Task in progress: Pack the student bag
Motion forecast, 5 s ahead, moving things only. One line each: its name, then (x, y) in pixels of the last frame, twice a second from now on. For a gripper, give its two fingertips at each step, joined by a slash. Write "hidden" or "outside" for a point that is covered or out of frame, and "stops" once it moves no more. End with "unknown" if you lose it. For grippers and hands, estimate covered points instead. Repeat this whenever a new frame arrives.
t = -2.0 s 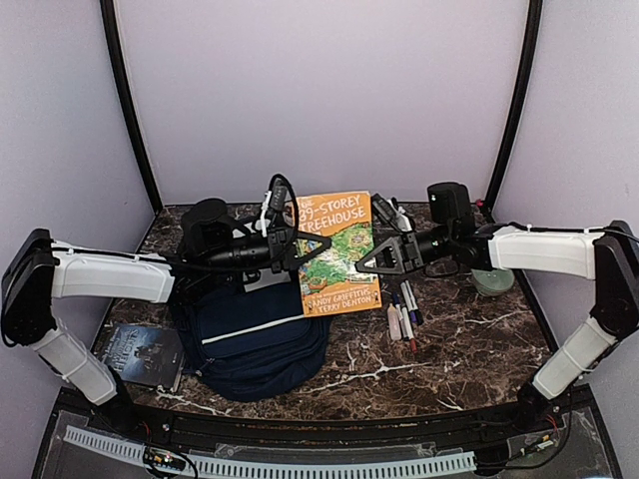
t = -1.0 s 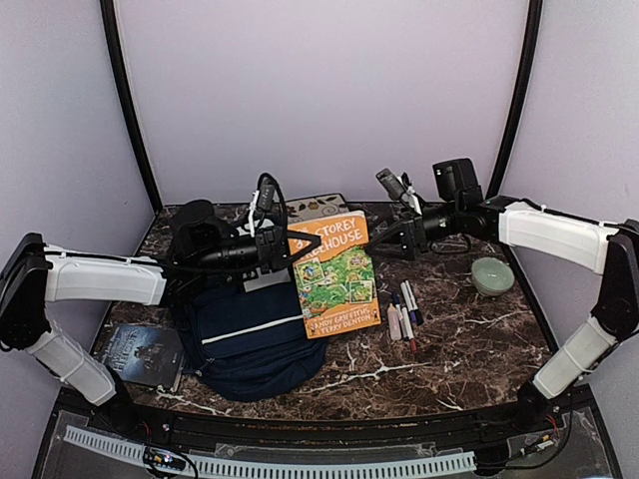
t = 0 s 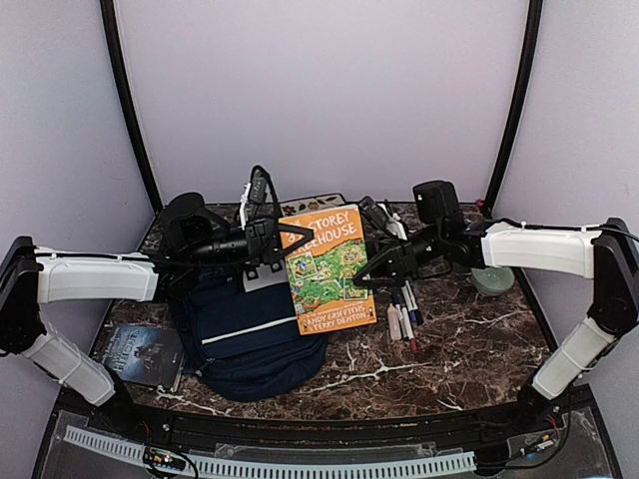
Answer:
orange Treehouse book: (327, 269) (338, 267) (349, 265) (359, 263) (358, 263) (358, 271) (359, 294) (361, 316) (340, 328) (307, 329) (278, 314)
navy backpack: (252, 308) (252, 308) (252, 308) (252, 308) (252, 308) (253, 306) (257, 298) (260, 291) (263, 291) (265, 296) (267, 299)
robot's left gripper: (310, 233)/(311, 234) (295, 229)/(301, 231) (254, 300)/(267, 310) (262, 348)/(274, 367) (261, 347)/(272, 367) (277, 355)/(286, 370) (284, 339)/(286, 342) (283, 265)/(285, 267) (290, 253)/(293, 255) (282, 243)/(285, 245) (278, 250)/(280, 252)
robot's right gripper: (354, 283)/(343, 276) (345, 274)/(343, 273) (367, 284)/(370, 284) (367, 263)/(371, 266) (367, 266)/(371, 269) (368, 264)/(371, 267) (376, 266)/(379, 267) (385, 307)/(386, 309) (348, 323)/(350, 327) (313, 322)/(316, 326) (279, 307)/(281, 312)

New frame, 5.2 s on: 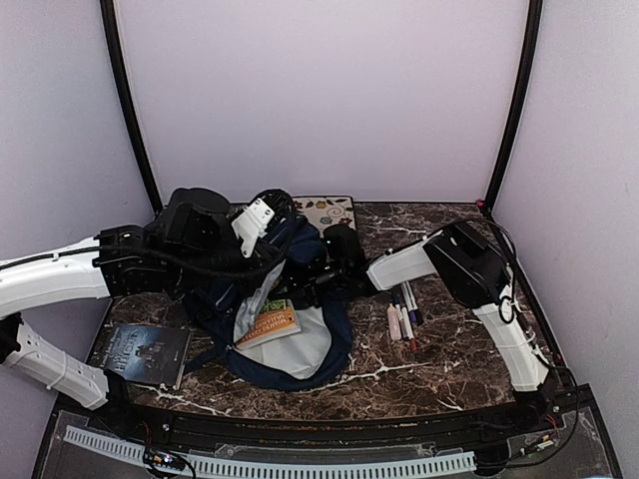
orange Treehouse book: (270, 307) (267, 306) (264, 317) (266, 322) (266, 319) (271, 317) (276, 316) (275, 320) (274, 318) stops
navy backpack: (268, 299) (271, 301) (271, 302) (271, 303) (271, 303) (277, 303) (285, 304) (285, 307) stops
robot's left gripper: (282, 254)/(284, 257) (284, 259)/(287, 261) (280, 256)/(282, 259) (277, 257)/(280, 260) (277, 265)/(279, 267) (273, 262)/(276, 264) (267, 255)/(269, 258) (278, 262)/(280, 265) (265, 252)/(268, 254) (262, 253)/(264, 255) (257, 253)/(260, 255)
robot's right gripper: (270, 299)/(272, 305) (271, 300)/(275, 306) (270, 308)/(275, 315) (272, 314)/(276, 320) (273, 316)/(277, 319) (273, 305)/(297, 307) (303, 334)/(316, 326) (293, 346)/(295, 339) (311, 404)/(308, 364) (296, 360)/(296, 356) (289, 370)/(289, 369)

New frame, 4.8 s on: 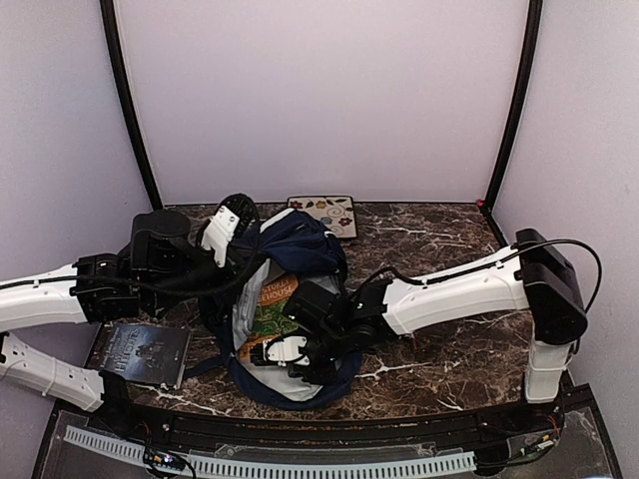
orange Treehouse book: (274, 318) (276, 305) (278, 292) (278, 278) (282, 273) hidden hidden hidden hidden hidden hidden
robot's left gripper: (261, 253)/(263, 255) (253, 253)/(256, 255) (261, 253)/(264, 255) (288, 244)/(290, 245) (236, 240)/(262, 250) (121, 284)/(157, 274) (107, 305)/(138, 288) (113, 328)/(139, 309) (138, 322)/(158, 304) (130, 315)/(154, 297) (108, 342)/(133, 327)
robot's right gripper: (292, 375)/(291, 374) (290, 331)/(291, 330) (293, 334)/(294, 331) (323, 377)/(321, 369) (306, 361)/(300, 344) (219, 338)/(223, 323) (211, 371)/(221, 361) (200, 365)/(216, 354) (193, 352)/(213, 350) (195, 343)/(218, 344) (198, 343)/(219, 344)

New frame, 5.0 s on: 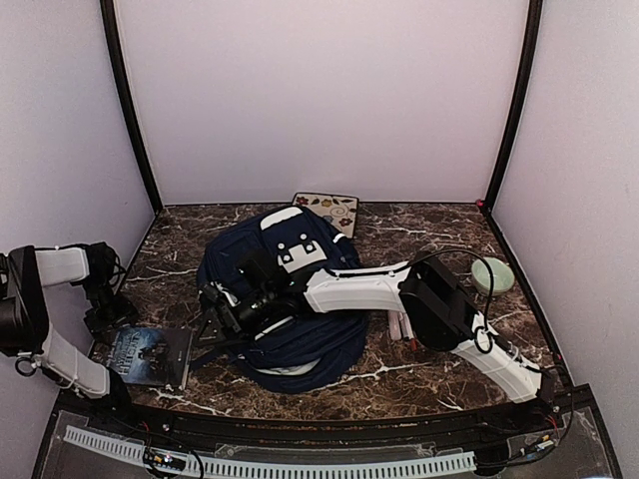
navy backpack: (283, 299) (286, 298) (302, 298) (303, 298) (303, 298) (304, 298) (309, 298) (320, 296) stops
dark Wuthering Heights book: (147, 356) (179, 364) (203, 366) (204, 366) (204, 366) (209, 361) (215, 352) (221, 340) (222, 331) (220, 321) (204, 292)
robot's left gripper: (108, 342)/(133, 327) (145, 343)/(165, 328) (173, 333)/(192, 322) (153, 331)/(171, 316) (160, 377)/(181, 358) (171, 384)/(190, 364) (180, 362)/(195, 341) (187, 345)/(198, 322) (189, 335)/(194, 322) (198, 315)/(202, 306) (184, 295)/(189, 288)
robot's right gripper: (198, 343)/(219, 344) (202, 342)/(224, 344) (232, 347)/(249, 340) (237, 339)/(246, 325) (216, 344)/(229, 324) (211, 348)/(226, 327) (215, 343)/(230, 324) (221, 333)/(238, 317) (223, 328)/(241, 314) (222, 324)/(239, 313) (221, 319)/(240, 310)

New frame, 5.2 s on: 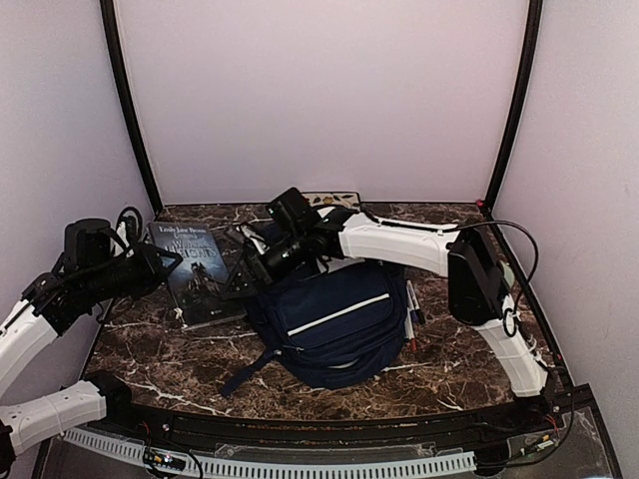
dark Wuthering Heights book: (198, 274) (225, 243) (267, 230) (309, 218) (329, 213) (332, 214) (366, 210) (415, 206) (428, 224) (441, 239) (450, 243)
robot's left gripper: (177, 265)/(182, 260) (208, 231)/(214, 228) (279, 217)/(283, 216) (301, 203)/(302, 200) (309, 206)/(310, 202) (310, 206)/(311, 203) (308, 209)/(313, 203) (360, 274)/(373, 284) (378, 323)/(386, 336) (380, 324)/(386, 334) (376, 330)/(378, 334)
robot's right gripper: (224, 295)/(243, 287) (328, 211)/(349, 205) (369, 223)/(375, 220) (367, 234)/(362, 229) (366, 227)/(359, 229) (358, 231)/(356, 235) (369, 225)/(368, 229) (441, 210)/(442, 219) (455, 234)/(457, 244) (456, 242)/(459, 250) (466, 254)/(471, 254)

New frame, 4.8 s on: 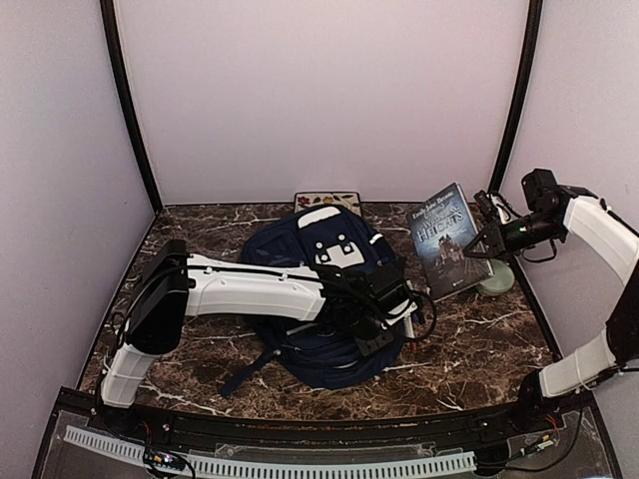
navy backpack: (323, 296) (323, 295) (322, 293) (319, 289) (316, 285) (316, 286) (316, 287) (308, 285) (296, 281) (287, 285) (286, 285)
dark Wuthering Heights book: (450, 242) (451, 239) (443, 244) (423, 264) (389, 300) (370, 311) (354, 301) (330, 291) (315, 289) (296, 301) (287, 298)
robot's left gripper: (375, 330)/(381, 341) (376, 318)/(377, 319) (347, 231)/(349, 232) (342, 216)/(344, 217) (333, 208)/(334, 209) (332, 213)/(334, 213) (331, 215)/(333, 216) (328, 217)/(330, 218) (310, 212)/(311, 213) (286, 218)/(287, 218) (277, 226)/(279, 227)
robot's right gripper: (465, 252)/(469, 252) (466, 256)/(470, 255) (467, 236)/(470, 237) (450, 279)/(450, 279) (417, 313)/(418, 315) (396, 313)/(398, 316) (373, 301)/(375, 305) (342, 287)/(344, 292) (321, 286)/(324, 291) (298, 300)/(302, 304) (291, 293)/(306, 301)

